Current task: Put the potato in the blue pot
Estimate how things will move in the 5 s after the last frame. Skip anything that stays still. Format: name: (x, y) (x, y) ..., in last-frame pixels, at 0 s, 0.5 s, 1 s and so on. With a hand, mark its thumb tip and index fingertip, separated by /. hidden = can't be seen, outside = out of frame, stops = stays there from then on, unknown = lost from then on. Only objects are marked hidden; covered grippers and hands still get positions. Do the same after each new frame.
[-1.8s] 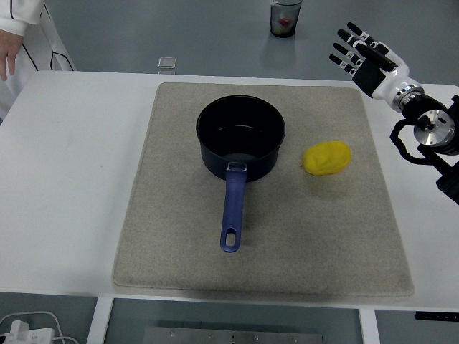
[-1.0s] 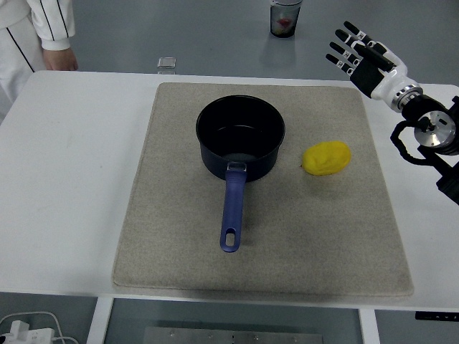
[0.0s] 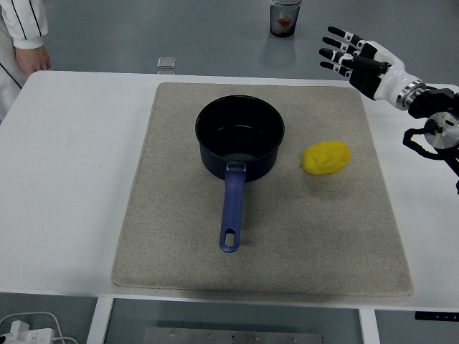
yellow potato: (326, 158) (326, 158) (326, 158) (326, 158) (326, 158) (326, 158) (326, 158) (326, 157) (326, 155) (329, 146) (339, 80)
right hand (black and white robot hand): (343, 62)/(329, 29) (309, 76)/(310, 38) (321, 118)/(310, 77) (334, 151)/(312, 110) (341, 166)/(316, 126) (335, 175)/(311, 135) (330, 176)/(308, 140) (330, 174)/(311, 143) (330, 172)/(312, 142) (331, 162)/(316, 131) (338, 99)/(329, 62)

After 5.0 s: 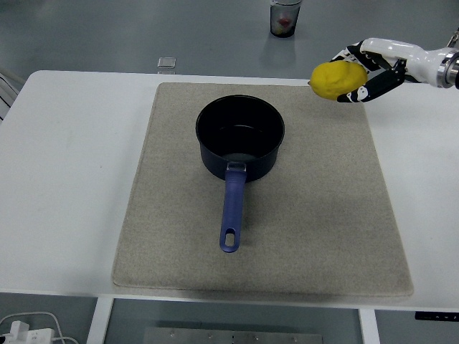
yellow potato: (339, 80) (269, 84) (236, 112) (232, 121) (243, 138) (250, 147) stops
right hand (black and white robot hand): (338, 99)/(329, 62) (279, 101)/(259, 66) (243, 130)/(227, 93) (237, 139)/(222, 101) (234, 123)/(217, 77) (247, 84)/(242, 36) (295, 57)/(306, 31) (340, 53)/(337, 33) (348, 55)/(340, 36) stops

